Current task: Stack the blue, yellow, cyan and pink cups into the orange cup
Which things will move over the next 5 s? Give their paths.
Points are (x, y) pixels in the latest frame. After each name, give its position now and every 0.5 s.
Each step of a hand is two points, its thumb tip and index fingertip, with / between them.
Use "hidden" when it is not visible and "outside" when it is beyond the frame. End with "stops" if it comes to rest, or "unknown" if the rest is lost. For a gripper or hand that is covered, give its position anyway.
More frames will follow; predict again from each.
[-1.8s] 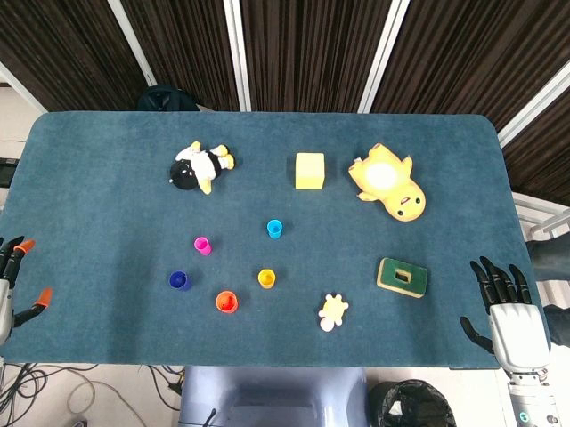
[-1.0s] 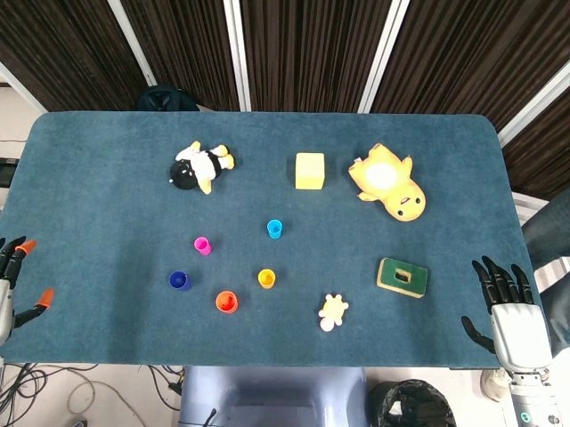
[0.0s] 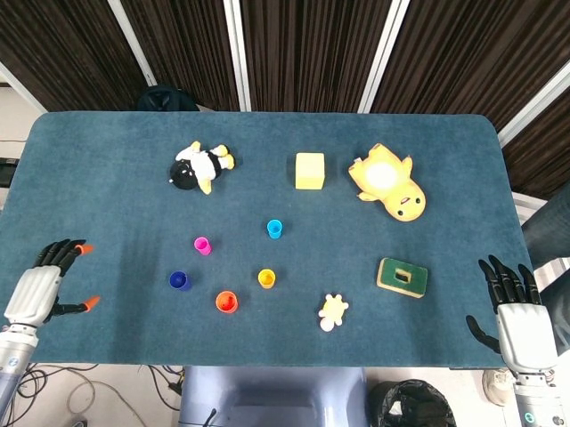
dark blue cup: (180, 281) (180, 281) (180, 281) (180, 281) (180, 281) (181, 277) (198, 275) (215, 285) (221, 293) (223, 297) (226, 301)
left robot hand: (98, 299)/(93, 247) (134, 291)/(135, 246) (163, 294)/(168, 256) (174, 292)/(180, 262) (180, 290)/(186, 268) (183, 287)/(189, 268) (198, 285)/(206, 266) (215, 296)/(224, 277) (220, 304)/(230, 285) (222, 308)/(232, 289) (221, 309)/(235, 286)
right robot hand: (468, 317)/(480, 261) (469, 316)/(483, 260) (471, 316)/(484, 260) (473, 315)/(487, 259) (475, 314)/(490, 258) (477, 313)/(493, 258) stops

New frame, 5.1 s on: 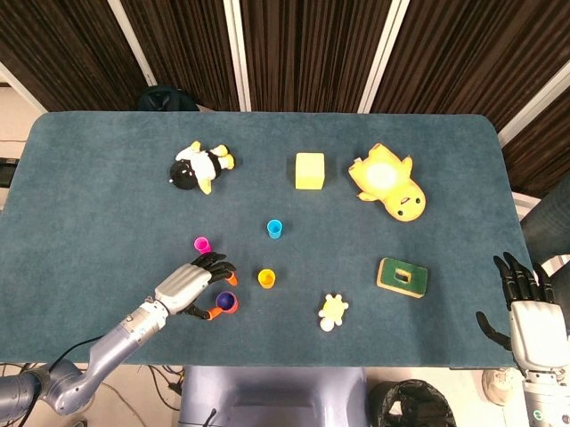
yellow cup: (266, 278) (266, 278) (266, 278) (266, 278) (266, 278) (266, 279) (267, 278) (267, 273) (230, 279) (220, 300) (225, 302)
left robot hand: (221, 309)/(235, 284) (228, 297)/(243, 261) (244, 294)/(259, 263) (254, 293)/(268, 265) (260, 293)/(273, 269) (262, 290)/(272, 270) (263, 286)/(273, 270) (264, 282)/(273, 264) (225, 288)/(238, 270) (216, 309)/(228, 291) (221, 311)/(233, 294)

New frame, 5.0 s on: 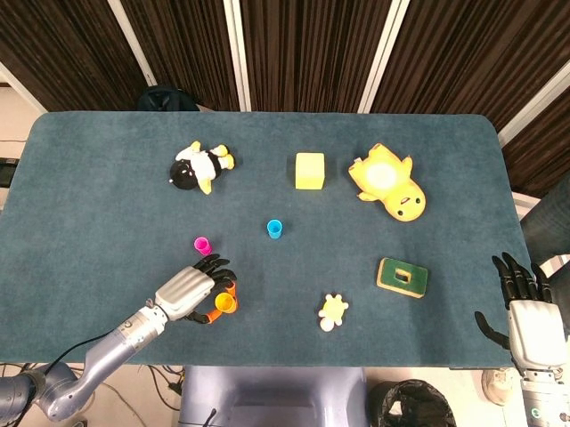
left robot hand: (221, 311)/(233, 294) (224, 311)/(237, 294) (216, 313)/(239, 278) (216, 283)/(233, 243) (240, 259)/(256, 215) (257, 248)/(268, 210) (265, 244)/(274, 215) (271, 241)/(280, 218) (274, 239)/(281, 220) stops

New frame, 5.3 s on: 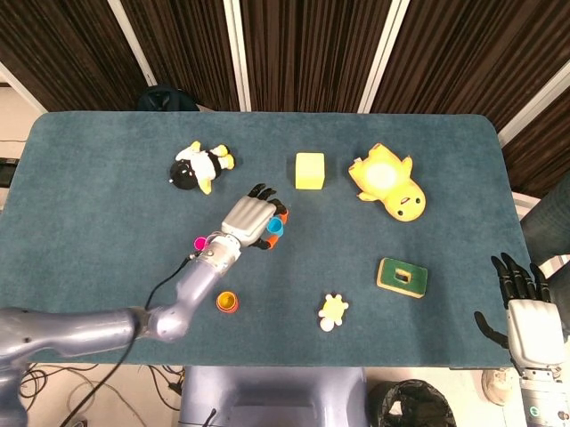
cyan cup: (274, 227) (232, 248) (214, 284) (217, 298) (224, 298) stops
left robot hand: (277, 236)/(285, 222) (233, 260)/(245, 244) (214, 294)/(227, 278) (215, 308)/(228, 293) (223, 308)/(235, 294) (221, 307)/(240, 283) (209, 289)/(232, 250) (189, 261)/(202, 224) (186, 253)/(194, 220) (201, 257)/(208, 233) (203, 254)/(208, 237)

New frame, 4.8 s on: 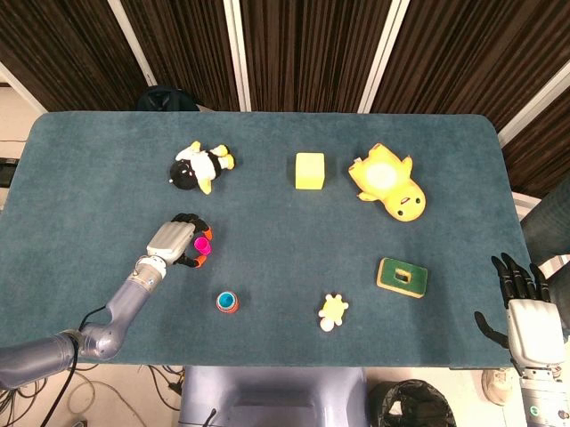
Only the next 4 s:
pink cup: (202, 246) (202, 245) (204, 243) (209, 240) (230, 266) (227, 289) (227, 298) stops
left robot hand: (205, 256)/(210, 238) (202, 253)/(206, 237) (204, 251)/(208, 235) (209, 248)/(214, 232) (228, 275)/(237, 259) (225, 298)/(235, 282) (223, 307)/(235, 290) (221, 306)/(233, 288) (218, 308)/(234, 282)

